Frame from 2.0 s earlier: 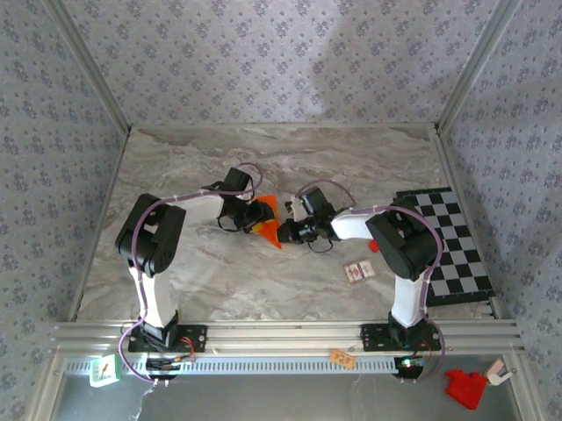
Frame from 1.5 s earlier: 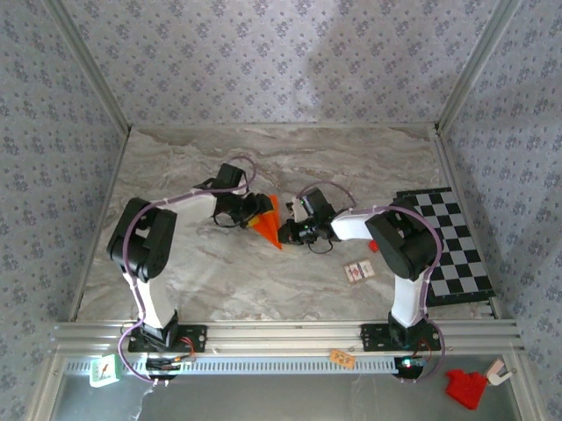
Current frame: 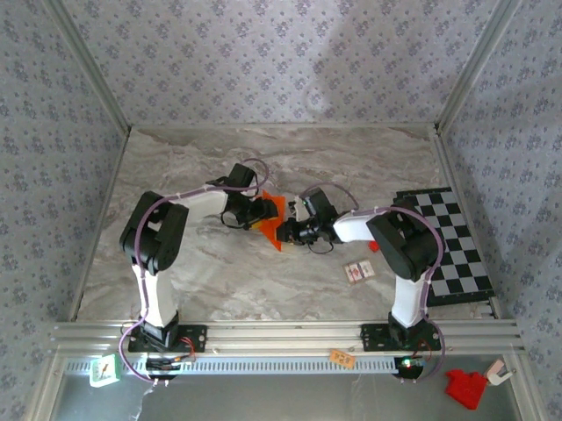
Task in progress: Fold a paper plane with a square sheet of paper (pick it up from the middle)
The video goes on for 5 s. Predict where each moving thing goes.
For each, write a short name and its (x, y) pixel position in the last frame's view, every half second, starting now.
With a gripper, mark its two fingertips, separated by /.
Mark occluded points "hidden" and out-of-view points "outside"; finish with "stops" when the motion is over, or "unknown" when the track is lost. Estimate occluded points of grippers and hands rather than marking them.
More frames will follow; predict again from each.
robot's left gripper: (261, 225)/(275, 218) (261, 225)/(276, 219) (261, 225)/(276, 219) (261, 225)/(276, 218) (262, 219)/(275, 211) (273, 215)/(278, 211) (275, 220)/(279, 216) stops

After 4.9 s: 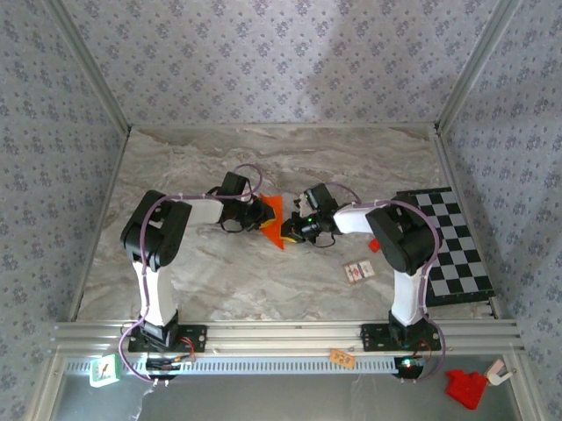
robot's right gripper: (281, 236)/(283, 237) (289, 230)/(294, 233) (277, 229)/(279, 230) (279, 238)/(280, 239) (278, 241)/(280, 242) (278, 244)/(280, 245) (286, 255)/(288, 255) (278, 234)/(280, 234) (281, 242)/(282, 242) stops

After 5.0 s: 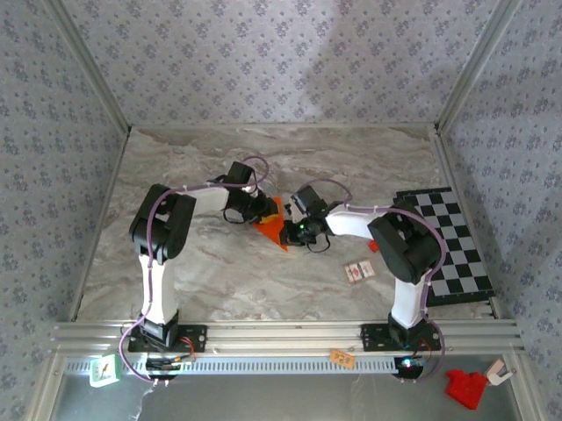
robot's left gripper: (273, 218)/(277, 215) (266, 211)/(271, 207) (249, 195)/(253, 192) (267, 201)/(270, 199) (267, 216)/(269, 216) (267, 216)/(268, 215) (268, 216)/(269, 216) (268, 216)/(268, 216) (269, 218)/(270, 217) (264, 198)/(275, 191) (238, 224)/(254, 206)
robot's right gripper: (283, 244)/(284, 244) (284, 244)/(285, 244) (285, 246)/(287, 246) (286, 247)/(287, 247) (287, 248)/(288, 248) (281, 231)/(282, 232) (276, 232)/(276, 232) (280, 240)/(280, 240) (294, 256)/(295, 256) (292, 222)/(299, 224) (282, 220)/(287, 222)

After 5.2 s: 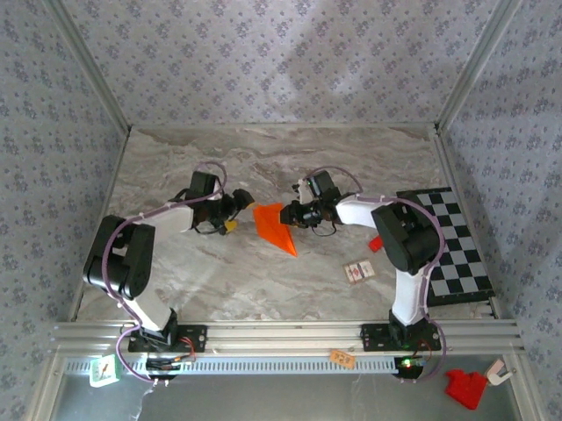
orange folded paper: (273, 225) (270, 216) (266, 193) (265, 178) (267, 177) (262, 177) (256, 178) (251, 183) (247, 191) (242, 199) (241, 203)
robot's left gripper: (237, 223)/(252, 204) (240, 212)/(254, 194) (259, 191)/(267, 179) (268, 184)/(271, 179) (269, 183)/(271, 180) (269, 183)/(270, 182) (261, 184)/(263, 184) (233, 193)/(236, 194) (226, 202)/(229, 204) (234, 209)/(238, 212) (241, 214)/(249, 217)
robot's right gripper: (279, 221)/(283, 222) (280, 206)/(280, 206) (276, 180)/(276, 180) (276, 174)/(276, 174) (277, 172)/(277, 173) (279, 170)/(281, 174) (303, 170)/(313, 176) (313, 181)/(326, 187) (317, 185)/(330, 191) stops

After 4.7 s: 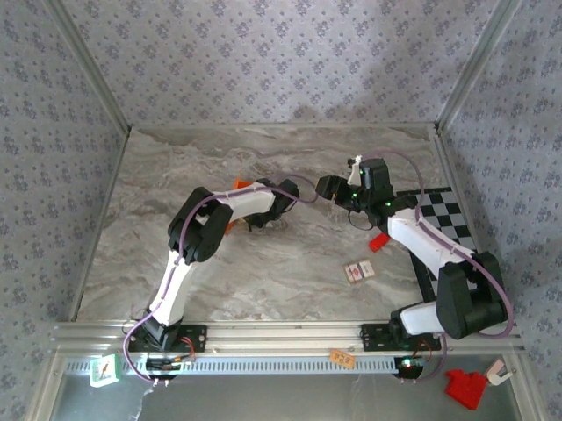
orange folded paper: (241, 202) (241, 204) (241, 206) (243, 206) (248, 207) (265, 214) (282, 222) (284, 224) stops
robot's left gripper: (236, 210)/(241, 213) (251, 221)/(261, 224) (254, 221)/(265, 222) (221, 215)/(235, 211) (226, 214)/(239, 210) (254, 223)/(267, 220) (267, 232)/(274, 227) (270, 232)/(275, 228) stops
robot's right gripper: (318, 186)/(330, 192) (319, 188)/(333, 195) (320, 187)/(333, 195) (317, 189)/(330, 197) (314, 192)/(327, 199) (301, 203)/(314, 209) (284, 222)/(288, 225) (285, 230)/(288, 231) (285, 228)/(290, 230) (298, 227)/(306, 233) (294, 228)/(302, 235)

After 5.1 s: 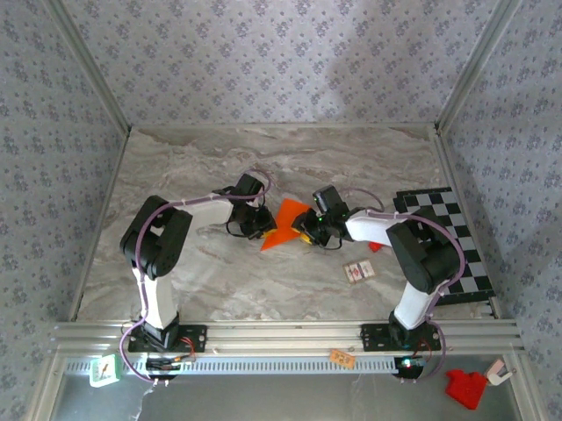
orange folded paper: (286, 223) (288, 222) (287, 223) (286, 222) (286, 222) (286, 221) (293, 215) (299, 214) stops
robot's left gripper: (271, 233)/(274, 231) (271, 233)/(275, 231) (271, 233)/(275, 231) (271, 232)/(274, 230) (270, 232)/(273, 229) (270, 232)/(273, 229) (265, 221)/(274, 216) (272, 225)/(287, 231) (282, 224)/(293, 238) (285, 228)/(292, 239) (287, 230)/(291, 237)
robot's right gripper: (295, 228)/(302, 235) (298, 228)/(305, 235) (294, 228)/(300, 235) (292, 227)/(297, 232) (296, 230)/(299, 234) (297, 230)/(298, 231) (303, 223)/(303, 223) (306, 220)/(306, 220) stops

